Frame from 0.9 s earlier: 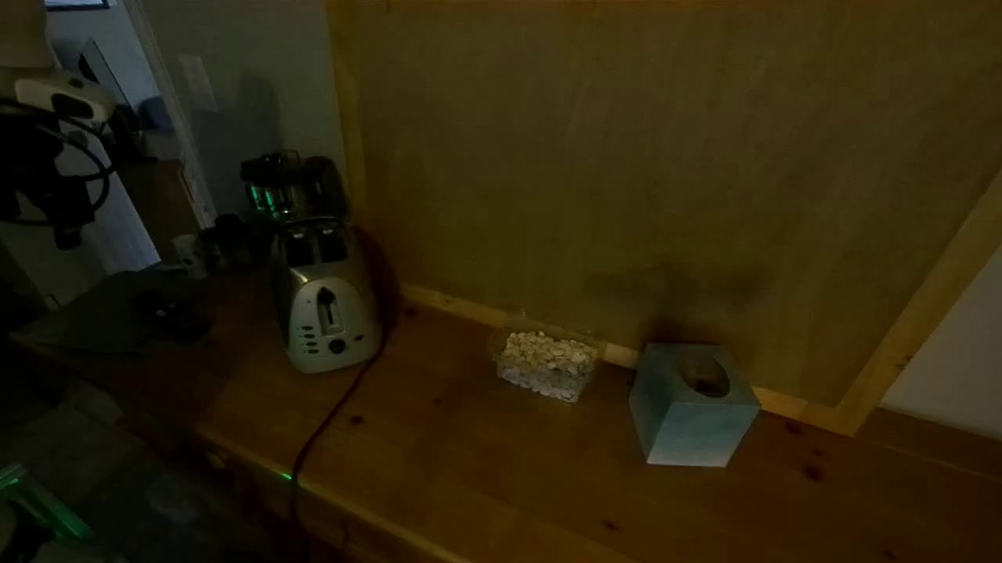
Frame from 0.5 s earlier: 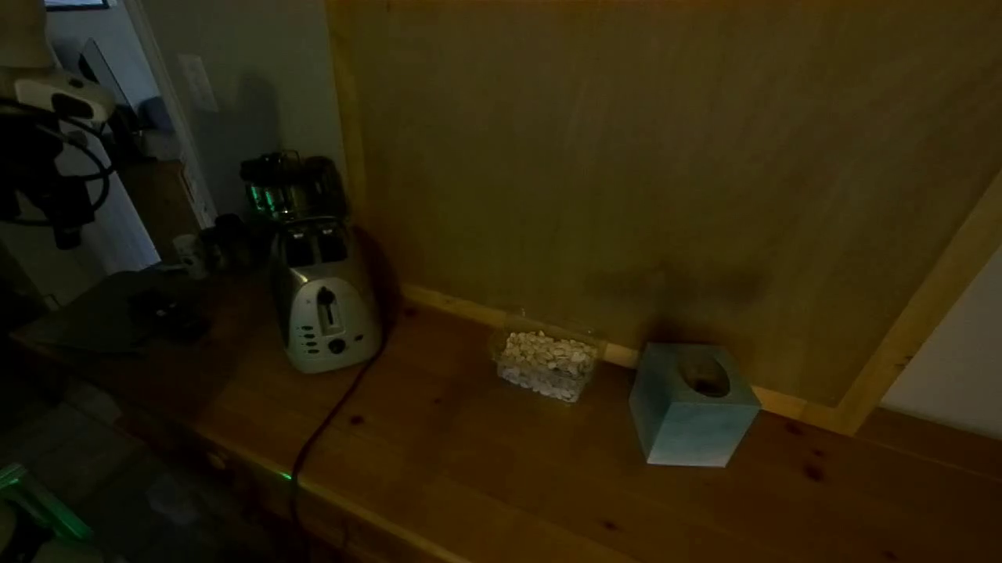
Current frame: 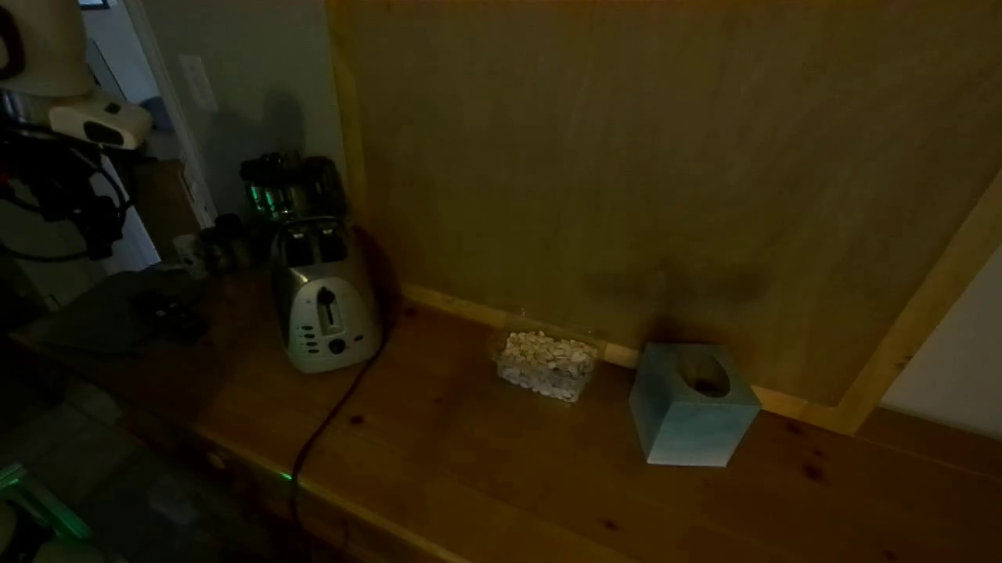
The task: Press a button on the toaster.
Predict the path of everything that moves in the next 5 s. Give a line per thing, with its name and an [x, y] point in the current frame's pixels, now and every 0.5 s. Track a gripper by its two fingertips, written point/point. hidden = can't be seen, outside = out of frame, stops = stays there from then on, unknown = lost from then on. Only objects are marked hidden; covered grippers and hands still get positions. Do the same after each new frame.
gripper: [102, 256]/[62, 221] [138, 280]/[119, 232] [140, 281]/[121, 234] [169, 308]/[175, 252] [191, 334]/[222, 278] [231, 341]/[275, 295] [277, 340]/[301, 322] [292, 347]/[293, 347] [292, 354]/[292, 354] [295, 345]/[296, 345] [301, 344]/[302, 344]

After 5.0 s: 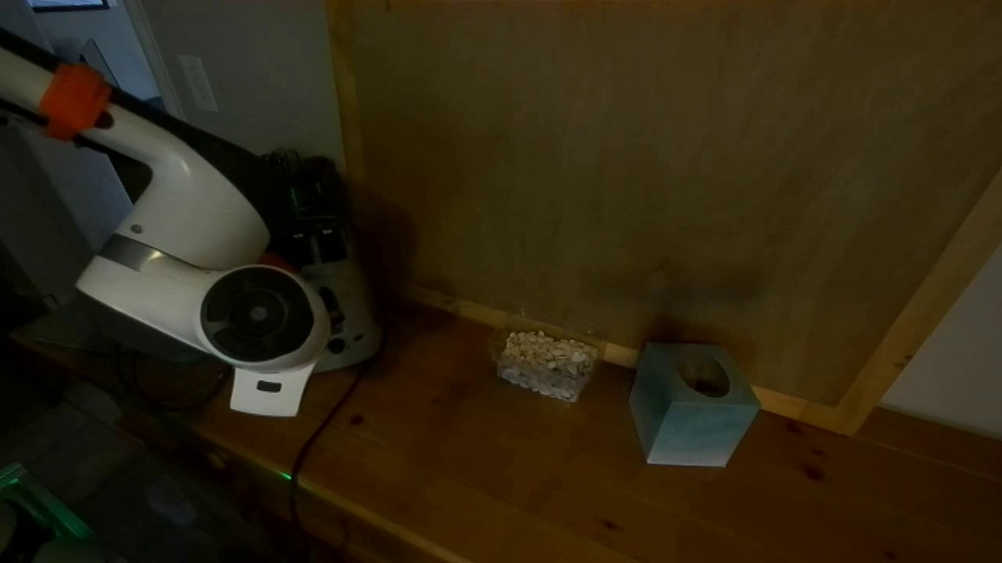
gripper: [301, 344]/[302, 344] [305, 347]/[305, 346] [303, 347]/[303, 347] [303, 347]/[304, 346] [304, 346]/[305, 346] [304, 346]/[305, 346] [311, 348]/[312, 348] [317, 353]/[333, 341] [298, 386]/[333, 346] [302, 388]/[331, 334] [308, 336]/[313, 285]

